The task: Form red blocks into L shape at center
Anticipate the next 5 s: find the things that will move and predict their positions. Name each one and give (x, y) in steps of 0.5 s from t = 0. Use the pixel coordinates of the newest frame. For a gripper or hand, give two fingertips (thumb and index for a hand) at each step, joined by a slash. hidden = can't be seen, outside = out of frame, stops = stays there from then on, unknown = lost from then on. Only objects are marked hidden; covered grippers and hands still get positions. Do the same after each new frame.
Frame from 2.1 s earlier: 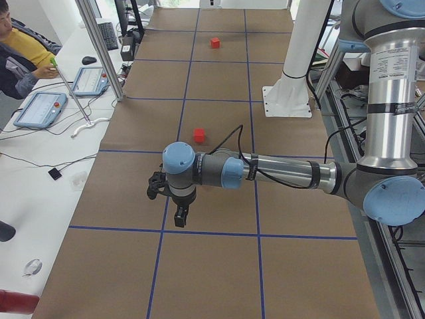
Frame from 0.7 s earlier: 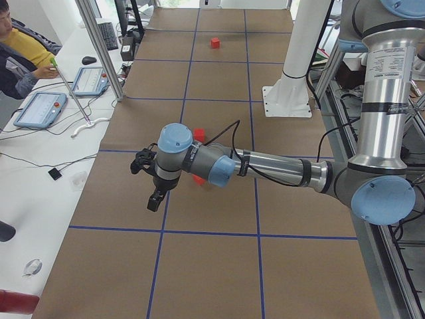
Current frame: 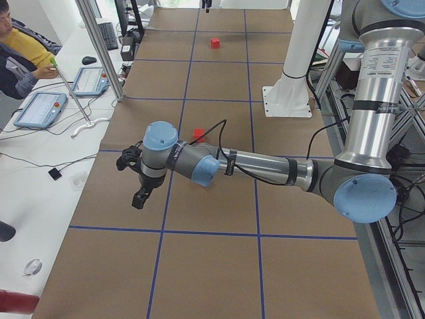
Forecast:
red cube: (215, 43) (215, 43) (215, 43) (214, 44) (211, 45) (209, 46) (202, 55) (203, 69) (209, 87) (212, 95) (214, 95)
human hand: (53, 65)/(57, 69) (53, 65)/(57, 69) (53, 65)/(57, 69) (53, 65)/(57, 69) (53, 65)/(57, 69) (53, 65)/(57, 69) (53, 65)/(57, 69) (40, 55)/(43, 60) (18, 38)/(17, 44) (10, 32)/(7, 37) (11, 32)/(7, 37)
robot's right gripper: (208, 20)/(205, 16) (214, 36)/(211, 31) (217, 43)/(214, 37) (218, 45)/(215, 39) (216, 46)/(213, 42) (209, 48)/(206, 45) (199, 60)/(198, 56) (203, 77)/(204, 72) (207, 94)/(209, 89) (211, 97)/(212, 91) (212, 97)/(213, 91)

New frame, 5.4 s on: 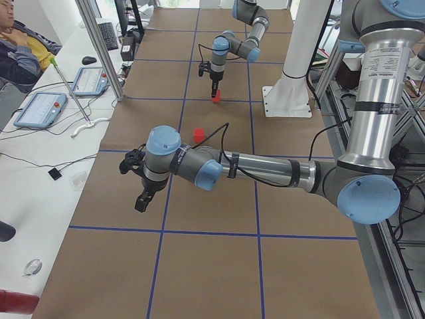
red cube: (199, 136) (199, 136) (199, 136) (199, 136) (199, 136) (199, 136) (199, 136) (199, 136) (199, 136) (199, 136) (199, 125)
human hand: (11, 32)/(6, 36) (35, 44)/(35, 49) (51, 53)/(54, 58) stops
robot's left gripper: (143, 209)/(157, 190) (143, 209)/(157, 190) (143, 209)/(157, 190) (143, 209)/(157, 190) (141, 200)/(156, 183) (156, 162)/(169, 147) (185, 136)/(191, 122) (194, 137)/(198, 123) (196, 139)/(199, 126) (198, 139)/(201, 127) (199, 138)/(201, 131)
robot's right gripper: (213, 98)/(214, 92) (214, 98)/(214, 93) (214, 99)/(215, 93) (214, 99)/(215, 92) (208, 89)/(210, 80) (193, 56)/(194, 48) (187, 23)/(186, 16) (196, 12)/(193, 6) stops

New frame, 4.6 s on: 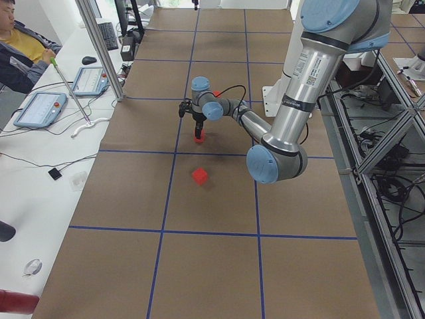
red cube: (199, 136) (199, 123) (198, 110) (200, 101) (203, 98) (206, 94) stops
robot's left gripper: (199, 139)/(201, 127) (199, 137)/(201, 130) (197, 118)/(198, 112) (199, 100)/(201, 95) (205, 96)/(206, 90) (207, 97)/(209, 92) stops

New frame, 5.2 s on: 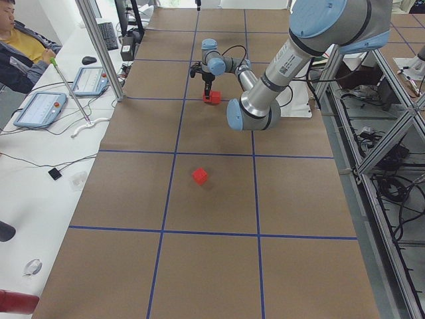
robot's left gripper: (208, 99)/(209, 94) (208, 100)/(209, 94) (208, 100)/(209, 94) (207, 100)/(209, 92) (200, 97)/(203, 88) (193, 112)/(198, 102) (185, 145)/(194, 133) (184, 172)/(197, 161) (189, 177)/(201, 165) (194, 178)/(206, 166) (196, 179)/(208, 167)
robot's right gripper: (199, 12)/(197, 6) (199, 12)/(197, 6) (199, 12)/(197, 6) (199, 12)/(197, 6) (200, 8)/(199, 2) (209, 5)/outside stops

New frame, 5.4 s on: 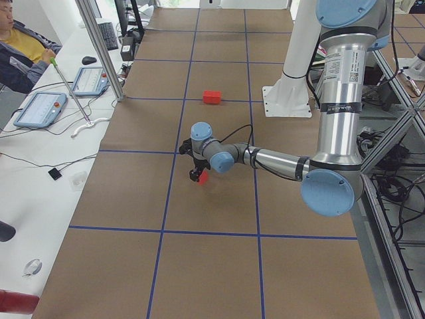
red cube: (200, 176) (197, 163) (194, 150) (191, 137) (194, 122) (197, 107) (199, 101) (200, 100) (202, 100) (204, 101) (206, 102)
robot's left gripper: (197, 181)/(208, 170) (198, 182)/(208, 172) (197, 174)/(204, 167) (188, 143)/(195, 137) (193, 115)/(200, 110) (194, 106)/(203, 103) (193, 102)/(202, 103) (196, 101)/(205, 102) (200, 103)/(208, 104) stops

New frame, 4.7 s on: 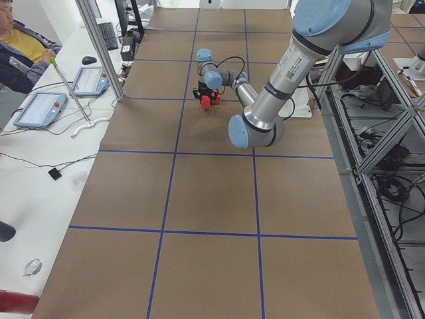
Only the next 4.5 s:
robot's left gripper: (202, 104)/(210, 105) (202, 104)/(211, 105) (203, 104)/(211, 105) (203, 104)/(211, 105) (203, 104)/(212, 105) (203, 104)/(212, 105) (202, 104)/(213, 105) (198, 98)/(212, 101) (182, 100)/(198, 103) (157, 128)/(175, 129)

